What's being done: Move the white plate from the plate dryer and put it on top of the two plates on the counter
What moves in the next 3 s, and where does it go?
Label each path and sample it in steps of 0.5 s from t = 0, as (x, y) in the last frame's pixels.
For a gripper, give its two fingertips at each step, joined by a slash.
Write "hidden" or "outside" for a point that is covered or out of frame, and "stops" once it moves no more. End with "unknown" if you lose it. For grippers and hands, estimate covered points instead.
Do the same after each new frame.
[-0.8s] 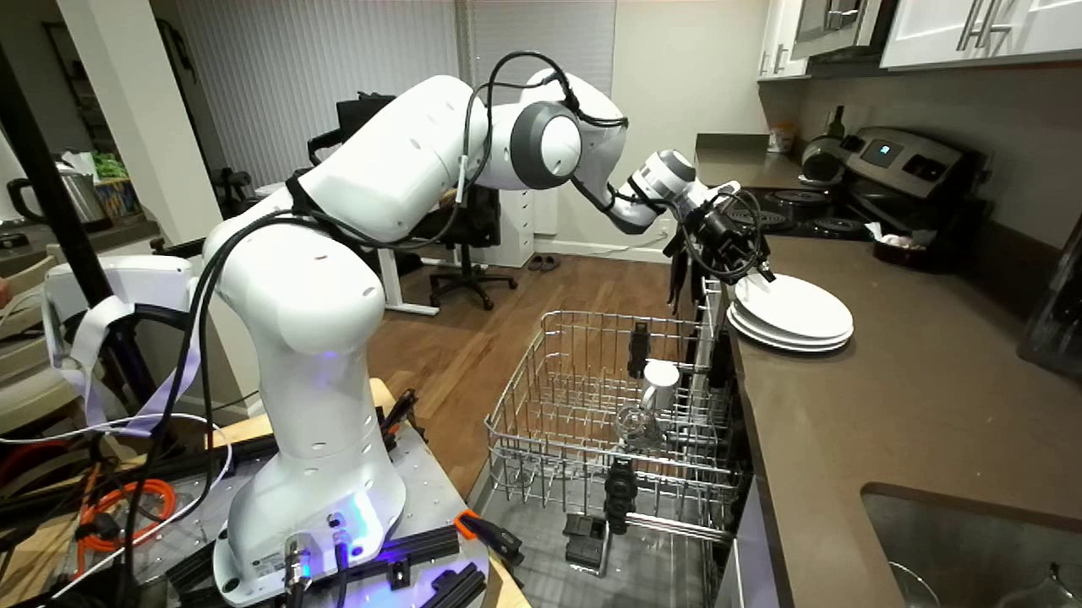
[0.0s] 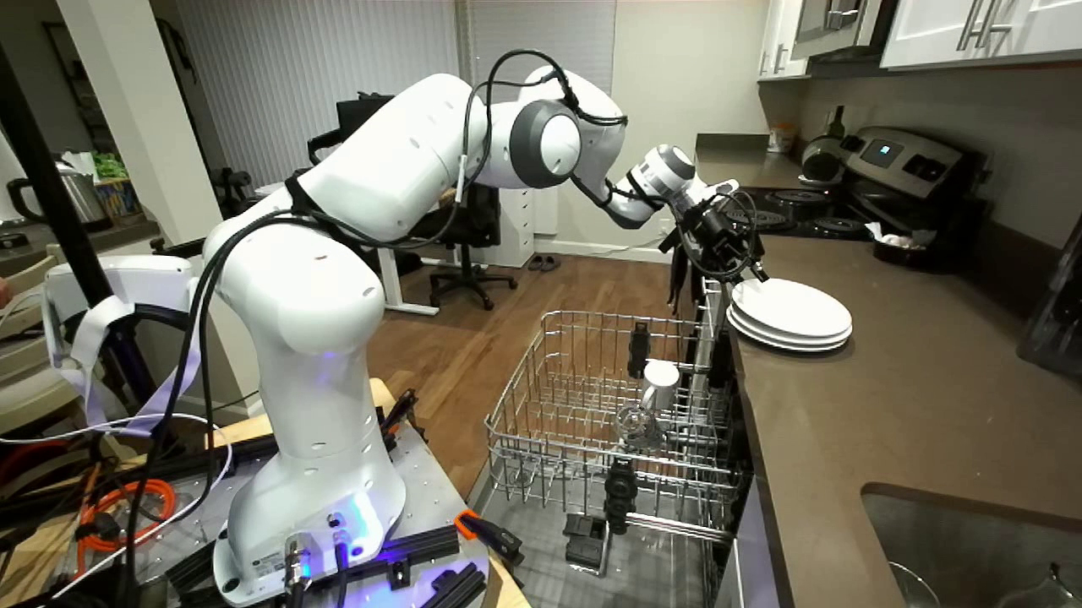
gripper: (766, 281)/(751, 292) (762, 281)/(746, 292) (762, 285)/(745, 294) (765, 279)/(745, 285) (753, 256)/(730, 260) (719, 229)/(690, 228) (678, 219)/(642, 210)

